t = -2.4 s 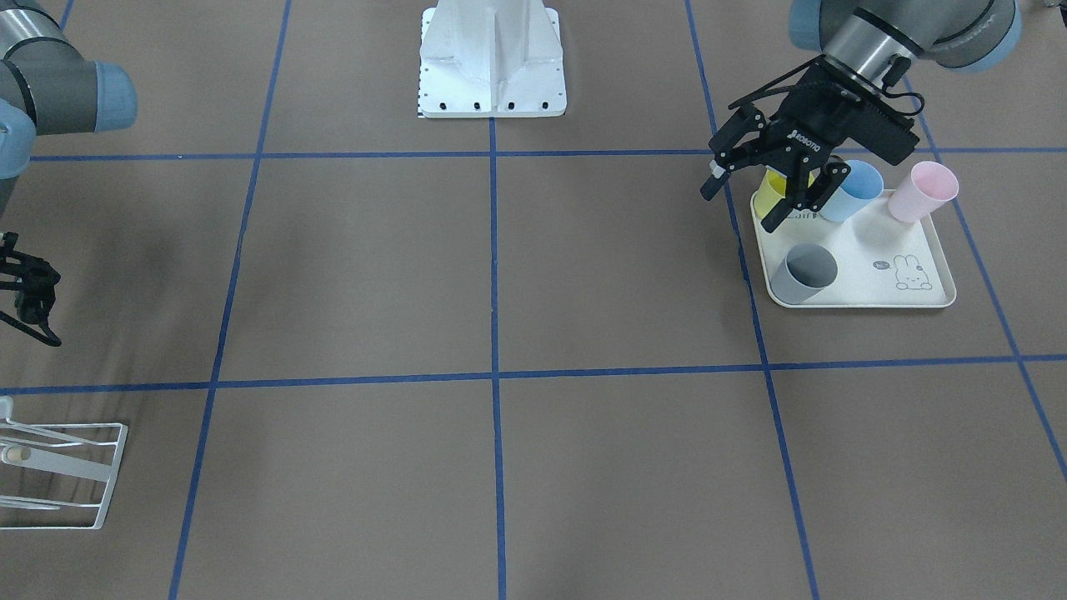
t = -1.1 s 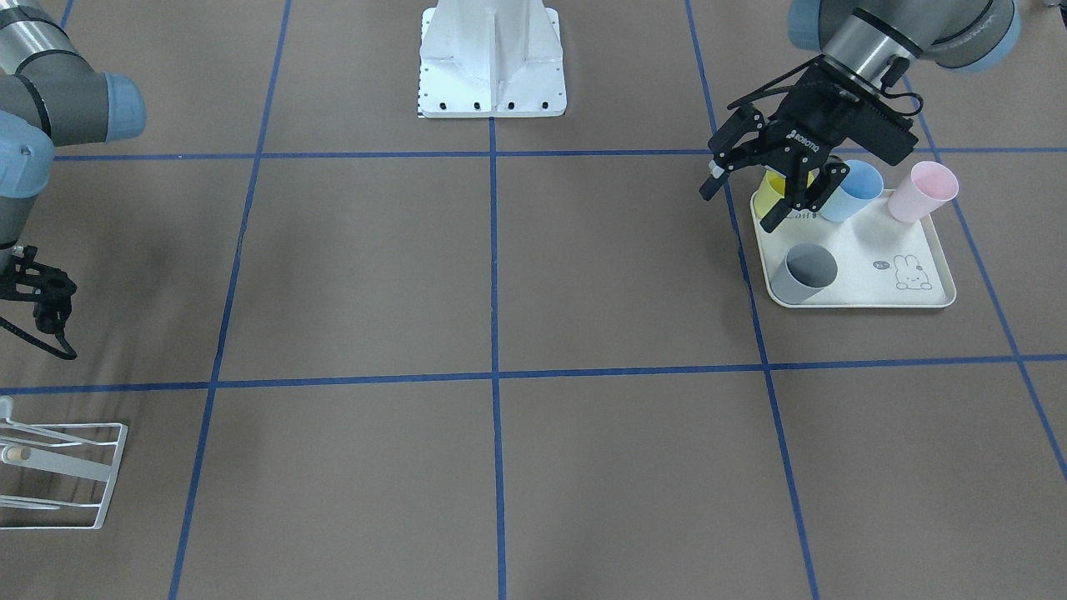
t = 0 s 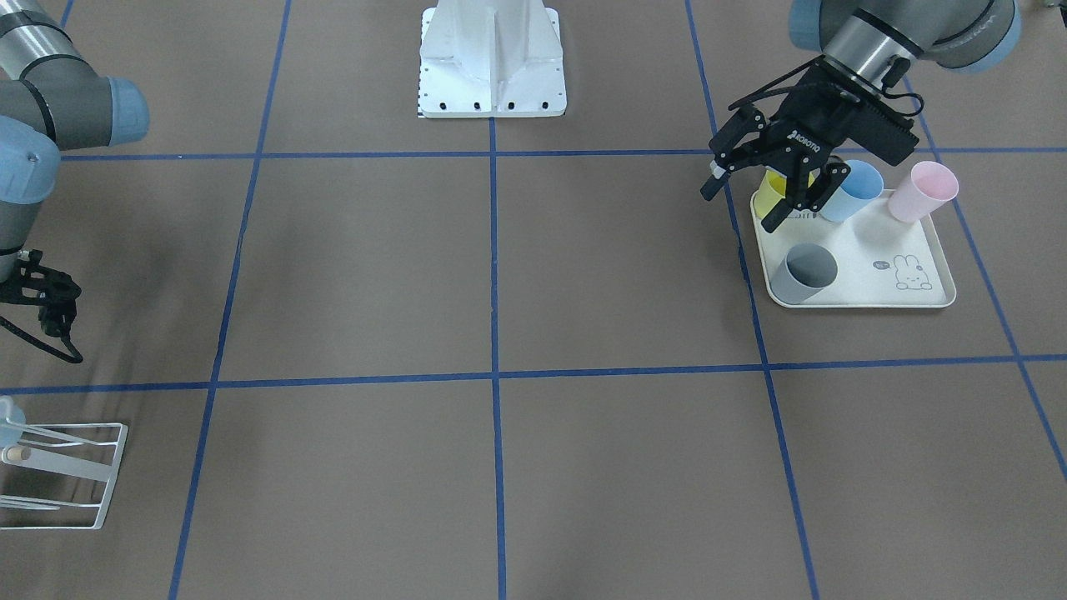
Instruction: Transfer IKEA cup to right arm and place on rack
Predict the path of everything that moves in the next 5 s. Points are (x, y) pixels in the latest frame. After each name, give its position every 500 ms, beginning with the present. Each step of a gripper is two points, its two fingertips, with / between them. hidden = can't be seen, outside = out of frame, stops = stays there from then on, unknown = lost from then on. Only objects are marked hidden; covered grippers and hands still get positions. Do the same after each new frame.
grey cup: (804, 273) (804, 273) (804, 273) (804, 273) (804, 273) (802, 272) (800, 271) (799, 270) (755, 215) (705, 154) (656, 92)
robot's left gripper: (765, 227)/(709, 196) (781, 223)/(724, 193) (875, 226)/(810, 199) (913, 262)/(846, 242) (876, 290)/(815, 270) (872, 290)/(816, 273) (843, 289)/(822, 282) (829, 282)/(826, 281) (845, 256)/(843, 255) (817, 205)/(815, 204) (709, 115)/(708, 114)
robot's right gripper: outside outside (86, 313)/(33, 357) (261, 259)/(196, 291) (325, 240)/(259, 271) (326, 241)/(261, 271) (325, 243)/(259, 273) (325, 244)/(259, 274) (329, 242)/(265, 273) (363, 230)/(302, 263) (456, 194)/(411, 236)

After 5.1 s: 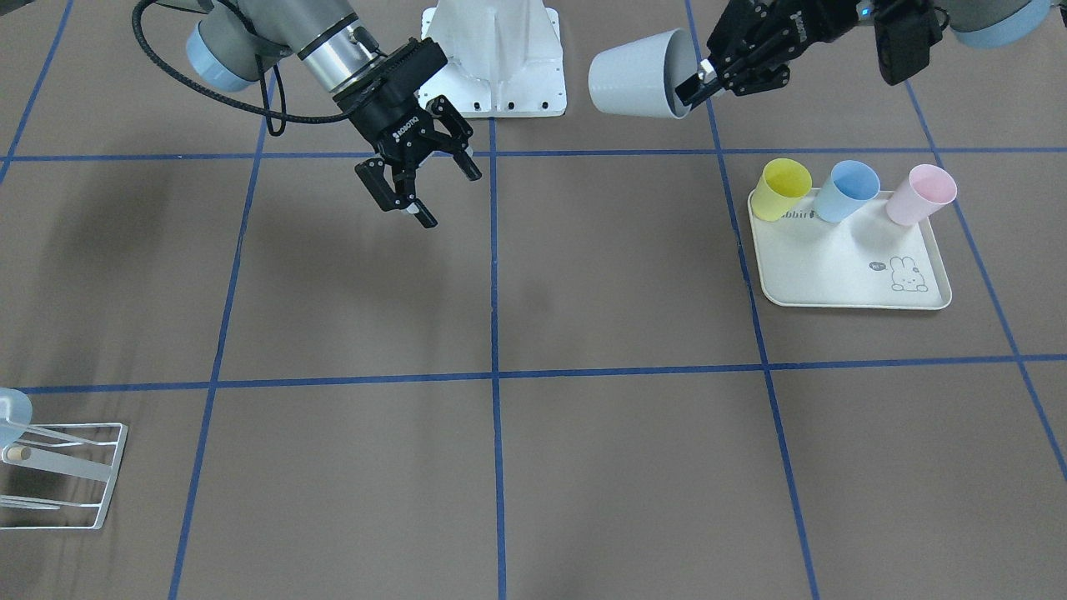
grey cup: (644, 77) (600, 96) (556, 116) (542, 125) (540, 130) (533, 126) (530, 126) (527, 126) (523, 128) (515, 132) (508, 136)
robot's left gripper: (685, 101)/(684, 100) (614, 113)/(613, 112) (585, 135)/(584, 135) (577, 149)/(576, 148) (577, 147)/(576, 147) (568, 142)/(567, 141) (560, 143)/(560, 142) (558, 144)/(557, 144) (557, 144)/(556, 144) (566, 148)/(551, 134) (618, 162)/(580, 124)
robot's right gripper: (473, 183)/(432, 226) (508, 140)/(477, 183) (519, 127)/(488, 170) (525, 122)/(493, 165) (526, 123)/(494, 166) (526, 124)/(493, 166) (527, 120)/(495, 162) (529, 118)/(498, 159) (528, 127)/(503, 158) (524, 135)/(497, 164) (519, 137)/(491, 165)

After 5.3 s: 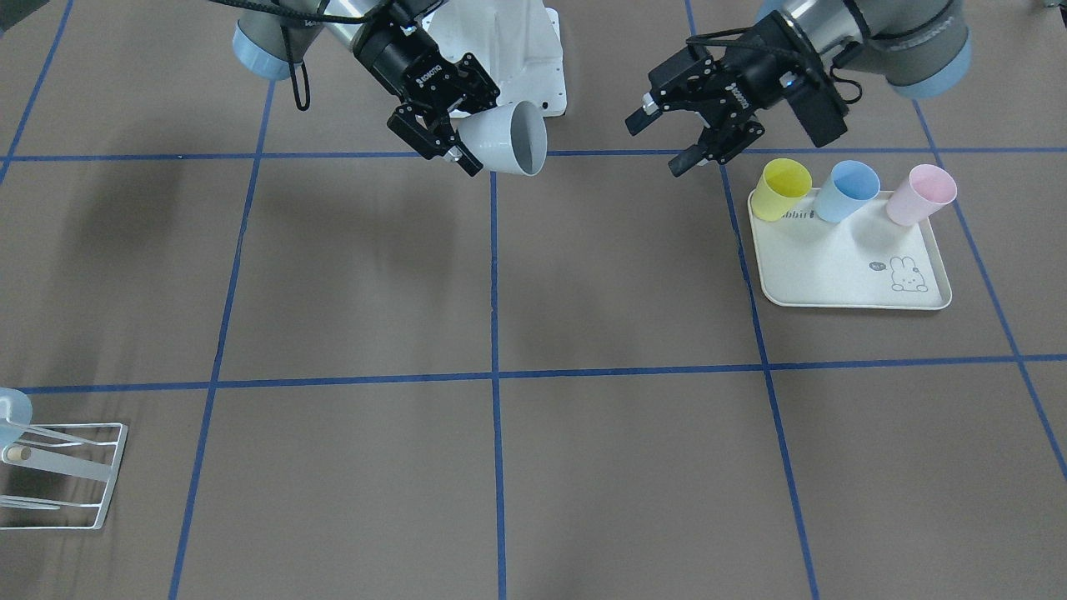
grey cup: (504, 138) (430, 213) (289, 268) (106, 283) (25, 307) (18, 334) (14, 348) (10, 362) (8, 379) (6, 398) (13, 407)
robot's left gripper: (676, 169)/(637, 129) (749, 182)/(707, 141) (753, 182)/(711, 141) (755, 185)/(713, 144) stops
robot's right gripper: (507, 144)/(479, 173) (440, 209)/(404, 234) (294, 262)/(249, 286) (85, 269)/(36, 295) outside outside outside outside outside outside outside

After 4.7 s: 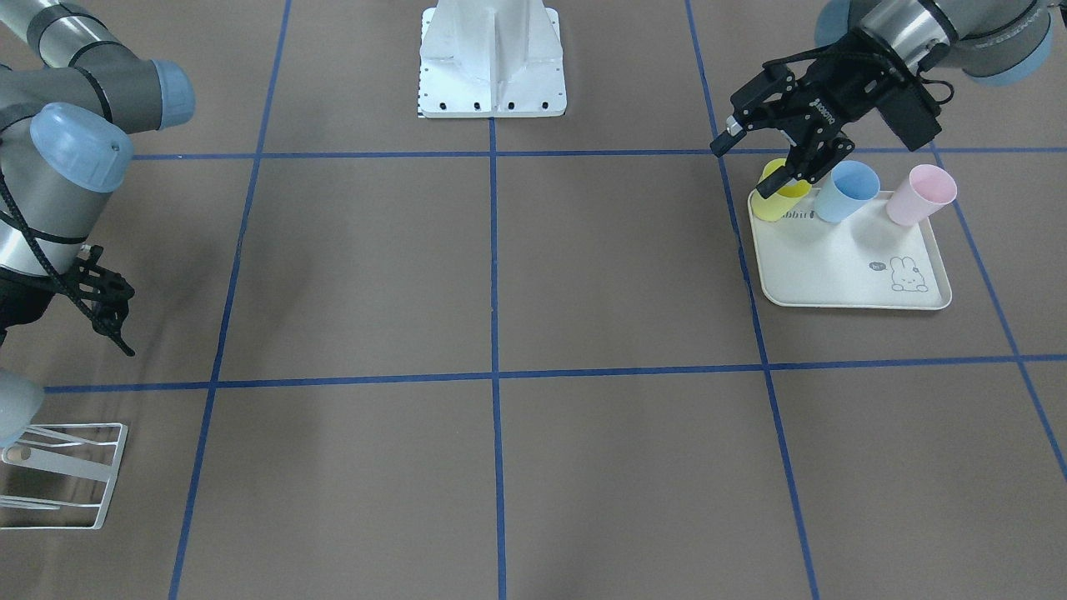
grey cup: (5, 405) (18, 408) (31, 410) (40, 413) stops
robot's left gripper: (760, 191)/(717, 152) (760, 191)/(717, 152) (759, 191)/(716, 152) (759, 191)/(716, 152) (772, 195)/(727, 155) (871, 218)/(814, 184) (973, 207)/(907, 183) (1016, 208)/(955, 188) (1019, 201)/(962, 183) (1003, 201)/(949, 182) (990, 208)/(937, 187)
robot's right gripper: outside outside outside outside outside (145, 359)/(103, 392) (288, 284)/(219, 312) (371, 242)/(303, 269) stops

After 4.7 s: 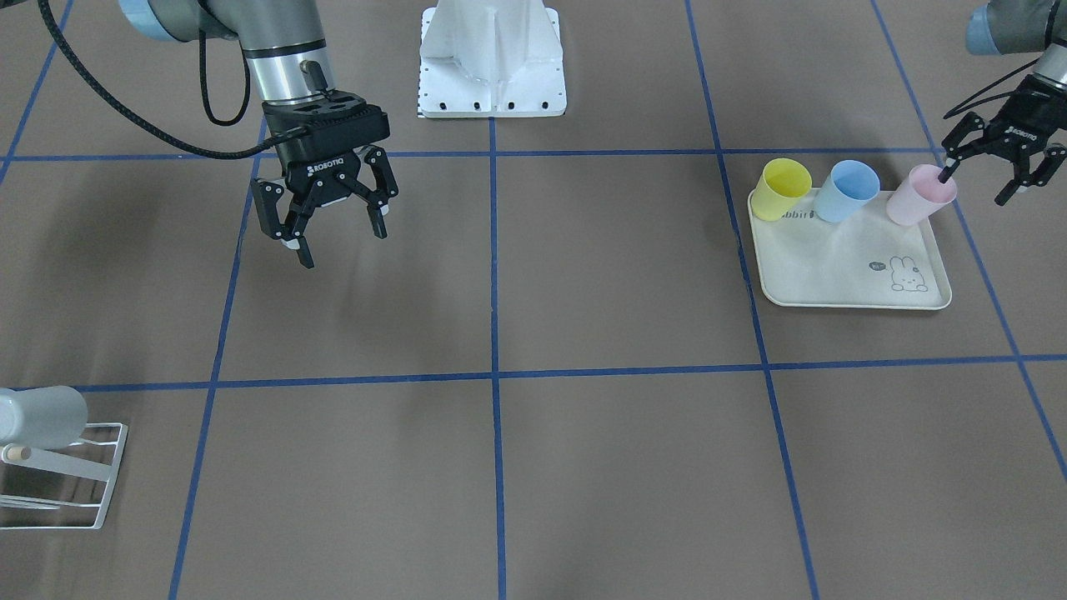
pink cup: (922, 192) (921, 194) (920, 193) (919, 186) (918, 180) (888, 152) (858, 125) (778, 111) (638, 113) (571, 114) (540, 115)
robot's left gripper: (997, 204)/(943, 183) (978, 210)/(937, 193) (950, 206)/(944, 204) (938, 198)/(937, 197) (949, 189)/(948, 188) (973, 182)/(971, 182) (925, 142)/(924, 141) (804, 110)/(804, 109) (655, 120)/(655, 119) (598, 132)/(597, 131) (573, 124)/(573, 123)
robot's right gripper: (378, 239)/(312, 266) (374, 241)/(309, 268) (373, 241)/(308, 268) (374, 241)/(308, 268) (376, 240)/(311, 266) (395, 230)/(333, 259) (446, 204)/(392, 241) (486, 167)/(438, 204) (503, 146)/(457, 181) (515, 133)/(473, 167) (524, 126)/(483, 159)

